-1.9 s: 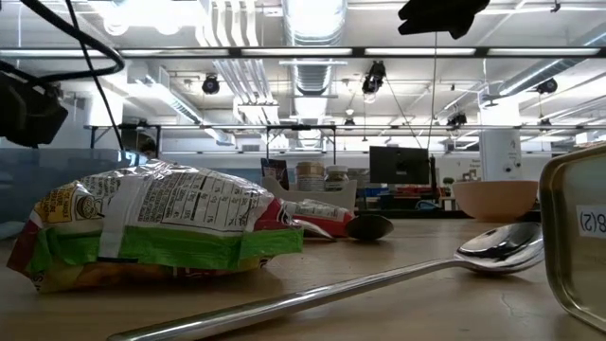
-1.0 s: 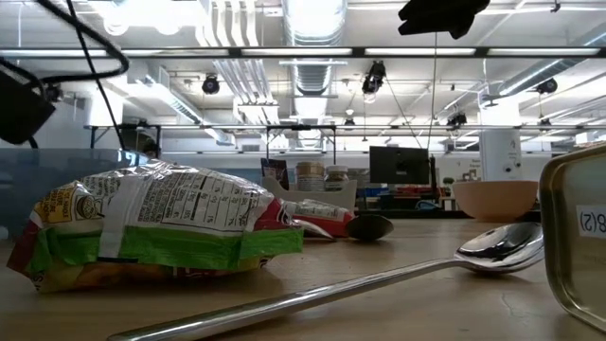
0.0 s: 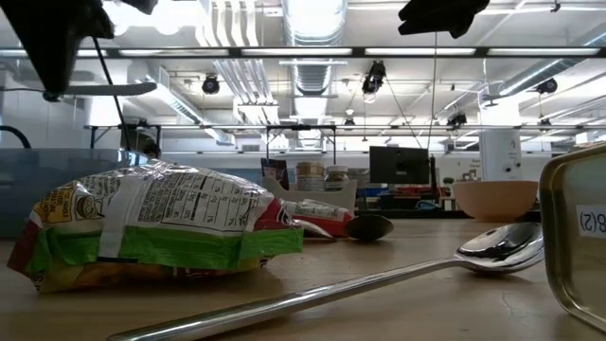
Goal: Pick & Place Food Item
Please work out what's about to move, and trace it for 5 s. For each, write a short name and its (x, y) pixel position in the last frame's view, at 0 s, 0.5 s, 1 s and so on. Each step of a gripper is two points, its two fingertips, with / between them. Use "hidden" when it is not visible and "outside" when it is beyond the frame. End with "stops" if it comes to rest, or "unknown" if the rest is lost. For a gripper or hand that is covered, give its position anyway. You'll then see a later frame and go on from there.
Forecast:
gray utensil: (64, 91) (68, 126) (64, 165) (69, 194) hidden hidden hidden hidden hidden hidden hidden
robot's left gripper: (65, 93)/(64, 92) (79, 129)/(78, 129) (73, 164)/(72, 165) (73, 194)/(72, 194) (63, 223)/(63, 223) (64, 222)/(63, 223) (64, 222)/(60, 223) (81, 175)/(56, 175) (76, 100)/(45, 78) outside outside

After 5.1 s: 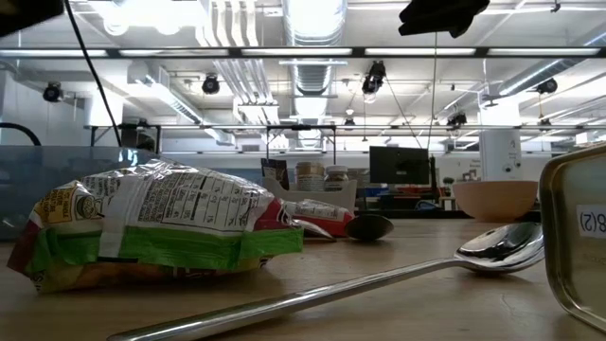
gray utensil: hidden hidden hidden hidden hidden hidden (59, 49) (59, 99) (59, 149) (57, 181) (51, 188)
robot's left gripper: outside outside outside outside outside outside (42, 61)/(42, 61) (96, 115)/(96, 115) (48, 167)/(48, 167) (51, 190)/(51, 190) (42, 200)/(42, 200)

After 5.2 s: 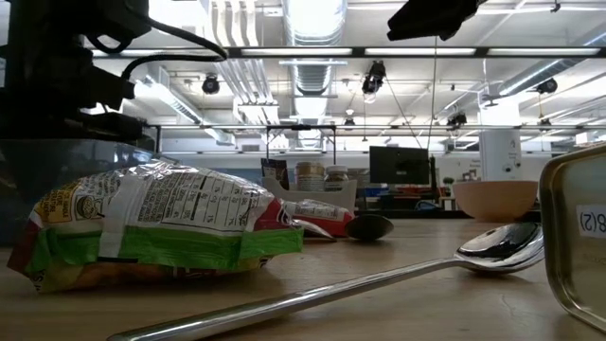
robot's left gripper: (38, 200)/(38, 200) (36, 201)/(36, 201) (30, 201)/(30, 201) (31, 200)/(31, 200) (53, 194)/(53, 194) (46, 214)/(46, 214) (44, 221)/(44, 221) (79, 212)/(48, 211) (77, 214)/(35, 214) (113, 144)/(80, 134) (230, 49)/(220, 28)
robot's right gripper: (388, 28)/(388, 39) (382, 23)/(382, 34) (382, 23)/(382, 34) (382, 23)/(382, 34) (381, 21)/(384, 36) (381, 20)/(385, 38) (381, 20)/(385, 38) (381, 20)/(385, 38) (381, 22)/(385, 39) (380, 23)/(384, 40) (376, 38)/(383, 51)

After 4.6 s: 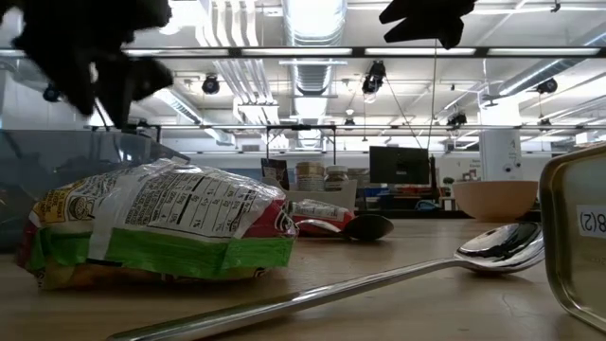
translucent blue bin: (78, 192) (78, 192) (78, 192) (76, 192) (73, 192) (72, 192) (71, 192) (64, 193) (55, 194) stops
robot's left gripper: (124, 125)/(94, 113) (237, 61)/(226, 45) (265, 164)/(255, 173) (262, 168)/(253, 179) (262, 140)/(256, 145) (197, 122)/(195, 121) (176, 145)/(176, 145) (118, 174)/(118, 174) (234, 128)/(233, 128) (266, 172)/(269, 176) (268, 210)/(267, 222)
robot's right gripper: (380, 23)/(384, 40) (376, 38)/(383, 52) (376, 36)/(382, 51) (376, 36)/(382, 50) stops

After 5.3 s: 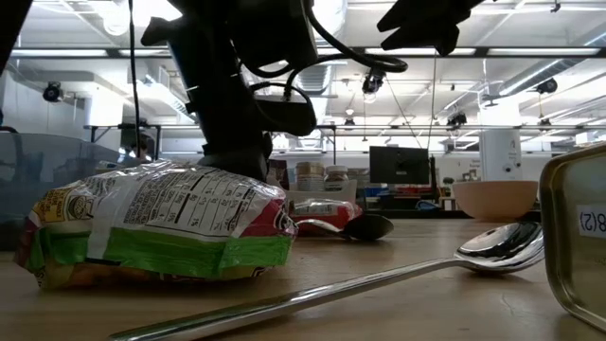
red ramen packet: (311, 217) (308, 210) (306, 209) (315, 185) (295, 131) (236, 95) (201, 110) (167, 126) (144, 145) (129, 167) (122, 175)
robot's left gripper: (269, 208)/(267, 220) (268, 211)/(268, 213) (270, 209)/(270, 209) (276, 155)/(276, 155) (253, 95)/(253, 95) (208, 58)/(208, 58) (160, 63)/(160, 63) (146, 88)/(146, 88) (141, 115)/(141, 115) (110, 140)/(110, 140) (93, 153)/(93, 153)

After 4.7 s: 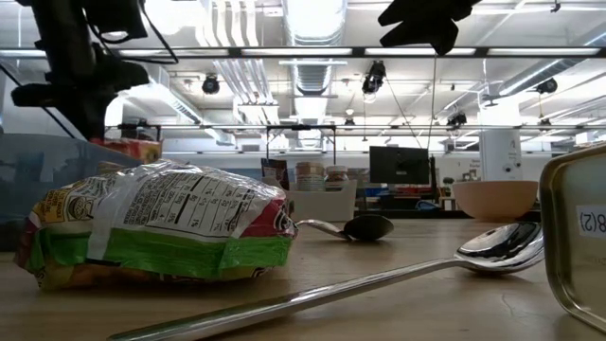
robot's left gripper: (97, 146)/(97, 146) (92, 156)/(92, 156) (86, 154)/(86, 154) (92, 149)/(92, 149) (87, 146)/(96, 149) (86, 141)/(95, 144) (114, 124)/(123, 126) (195, 102)/(202, 97) (210, 98)/(215, 92) (213, 91)/(218, 85) (215, 89)/(219, 83)
robot's right gripper: (379, 25)/(381, 44) (379, 25)/(381, 44) (379, 25)/(381, 44) (379, 25)/(381, 44) (379, 25)/(381, 44) (379, 25)/(381, 44) (384, 33)/(383, 49) (405, 64)/(400, 80) (501, 88)/(517, 92) outside outside

